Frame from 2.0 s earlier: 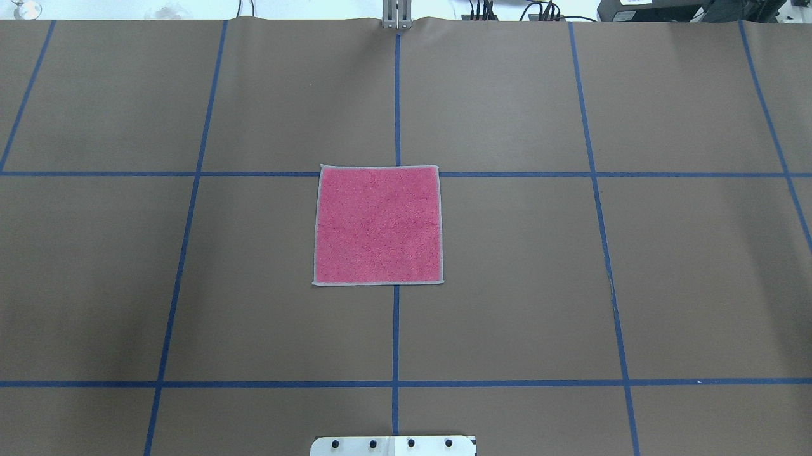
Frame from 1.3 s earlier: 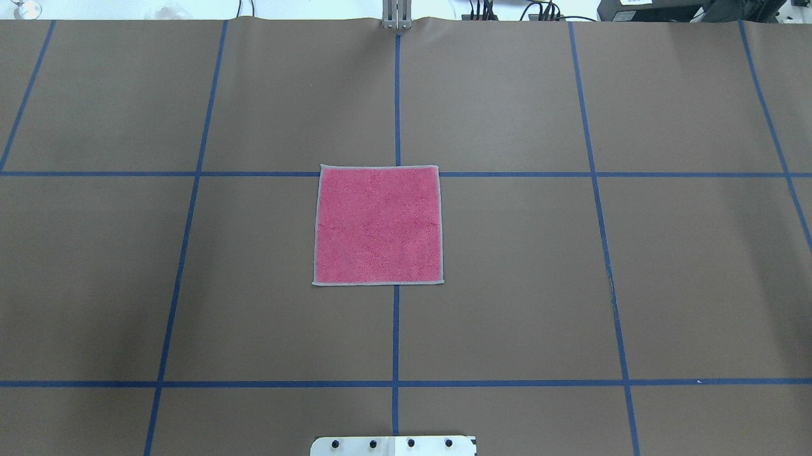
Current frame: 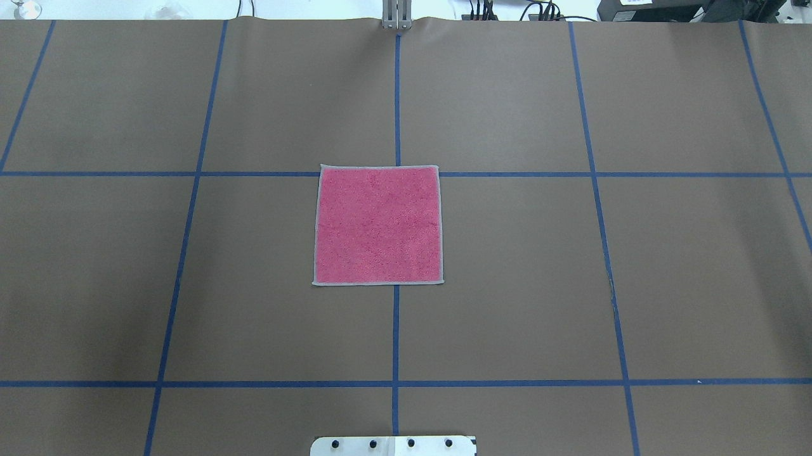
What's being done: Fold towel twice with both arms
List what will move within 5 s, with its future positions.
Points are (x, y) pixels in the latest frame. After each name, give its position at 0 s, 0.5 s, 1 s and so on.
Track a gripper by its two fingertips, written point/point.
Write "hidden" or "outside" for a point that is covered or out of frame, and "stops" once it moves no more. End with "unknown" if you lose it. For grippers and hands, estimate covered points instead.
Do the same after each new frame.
robot's left gripper: outside outside outside outside/(38, 101) (77, 126)/(128, 122) (174, 175)/(219, 158) (242, 219)/(286, 199) (287, 253)/(330, 235) (302, 269)/(344, 252) (307, 278)/(348, 262) (311, 278)/(347, 265)
robot's right gripper: outside outside (811, 126)/outside (745, 106)/(791, 117) (700, 119)/(746, 129) (668, 130)/(714, 139) (649, 140)/(694, 147) (645, 144)/(689, 151) stops

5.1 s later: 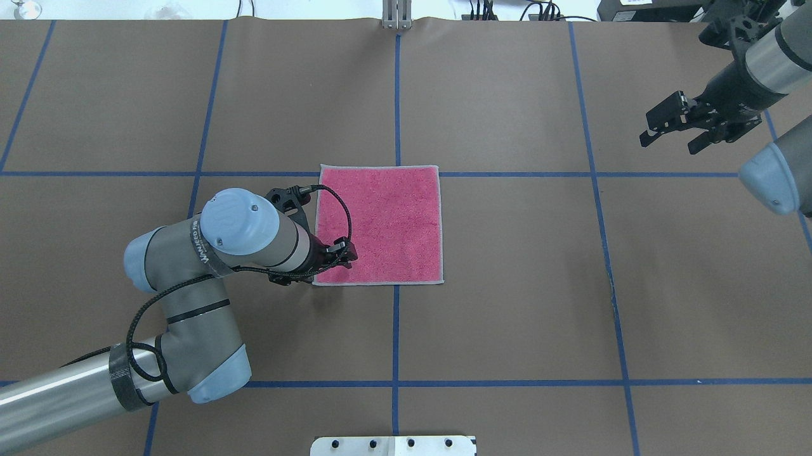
pink and gray towel: (378, 225) (378, 225) (378, 225) (380, 225) (381, 224) (383, 221) (385, 218) (385, 213) (383, 208) stops
robot's left gripper: (311, 278)/(348, 265) (312, 278)/(347, 266) (314, 279)/(347, 267) (323, 277)/(343, 270) (336, 273)/(336, 273) (356, 267)/(356, 267) (362, 236)/(362, 236) (342, 207)/(342, 206) (339, 201)/(340, 201) (348, 203)/(348, 202) (348, 211)/(348, 210)
robot's right gripper: (643, 143)/(688, 150) (643, 143)/(688, 150) (643, 143)/(688, 150) (644, 143)/(688, 150) (643, 143)/(688, 150) (638, 138)/(683, 145) (603, 131)/(648, 141) (569, 141)/(612, 153) (512, 162)/(557, 176) (481, 166)/(526, 180) (459, 162)/(504, 176)

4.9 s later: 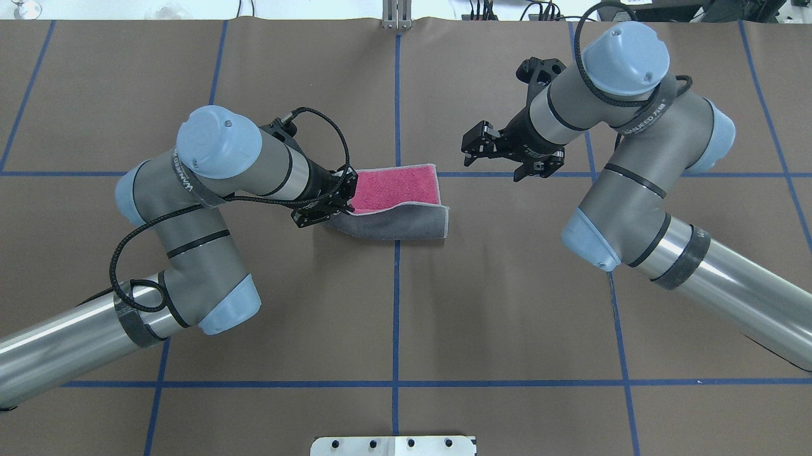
pink and gray towel: (383, 205) (383, 205) (383, 205) (383, 205) (383, 205) (382, 205) (381, 201) (378, 199) (375, 196) stops
robot's left gripper: (349, 209)/(350, 209) (347, 212)/(347, 211) (347, 212)/(347, 211) (346, 212)/(347, 211) (346, 212)/(347, 212) (347, 211)/(347, 211) (344, 208)/(345, 207) (332, 195)/(332, 195) (324, 190)/(325, 189) (317, 185)/(317, 185) (318, 180)/(319, 179)
robot's right gripper: (467, 163)/(512, 177) (440, 168)/(481, 182) (424, 193)/(462, 207) (426, 200)/(461, 212) (422, 203)/(453, 214) (419, 205)/(441, 212) (431, 203)/(431, 204) (430, 190)/(431, 190) (422, 178)/(423, 178) (416, 167)/(417, 167) (417, 164)/(418, 164)

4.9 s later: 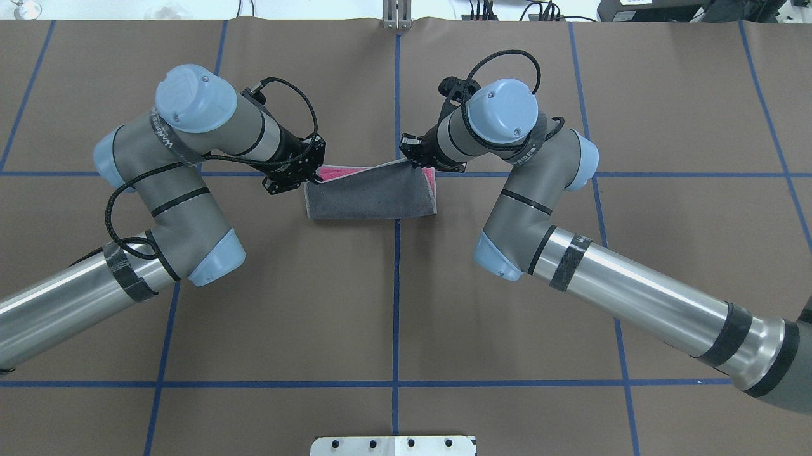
robot's left gripper: (317, 180)/(318, 180) (320, 177)/(320, 177) (311, 181)/(326, 168) (297, 181)/(330, 149) (296, 176)/(329, 144) (292, 169)/(325, 137) stops
robot's right gripper: (416, 164)/(417, 164) (417, 164)/(419, 164) (405, 159)/(431, 169) (401, 157)/(440, 171) (400, 155)/(437, 166) (409, 172)/(446, 185) (416, 179)/(450, 198) (412, 179)/(447, 201) (411, 188)/(442, 213) (418, 196)/(430, 207) (423, 201)/(423, 201)

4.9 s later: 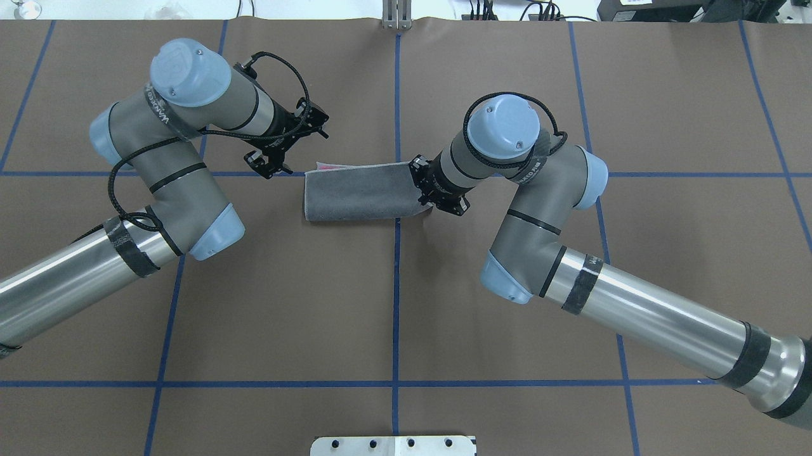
pink and gray towel: (369, 191) (365, 225) (360, 259) (353, 276) (345, 287) stops
robot's left gripper: (290, 170)/(323, 137) (289, 167)/(322, 135) (286, 166)/(320, 134) (285, 166)/(319, 134) (284, 163)/(317, 132) (263, 169)/(298, 140) (267, 201)/(301, 164) (293, 299)/(328, 261) (303, 359)/(339, 325) (303, 362)/(335, 332) (307, 366)/(335, 340)
robot's right gripper: (423, 200)/(424, 201) (421, 220)/(421, 221) (371, 289)/(372, 289) (327, 323)/(328, 323) (299, 305)/(328, 326) (331, 216)/(375, 251) (440, 150)/(482, 173) (483, 125)/(526, 146) stops

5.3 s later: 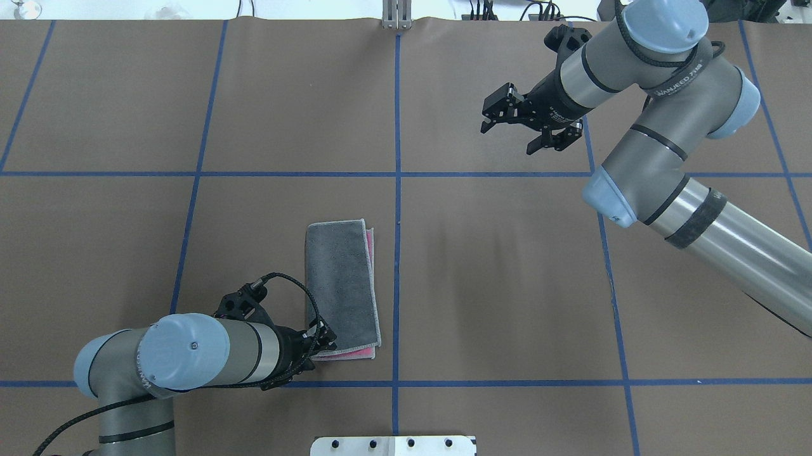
pink and gray towel: (343, 290) (343, 293) (343, 296) (338, 278) (335, 255) stops
robot's left gripper: (311, 365)/(334, 344) (323, 357)/(329, 351) (338, 349)/(338, 348) (333, 285)/(334, 284) (325, 222)/(325, 221) (321, 216)/(322, 216) (312, 231)/(323, 211) (299, 217)/(320, 176) (233, 150)/(261, 108) (101, 106)/(148, 85) outside/(34, 106)
robot's right gripper: (484, 130)/(526, 149) (483, 132)/(525, 151) (482, 134)/(524, 154) (481, 138)/(522, 157) (481, 139)/(523, 157) (481, 139)/(523, 157) (480, 140)/(521, 158) (476, 138)/(518, 156) (501, 111)/(544, 129) (588, 87)/(635, 90) (686, 90)/(735, 83)

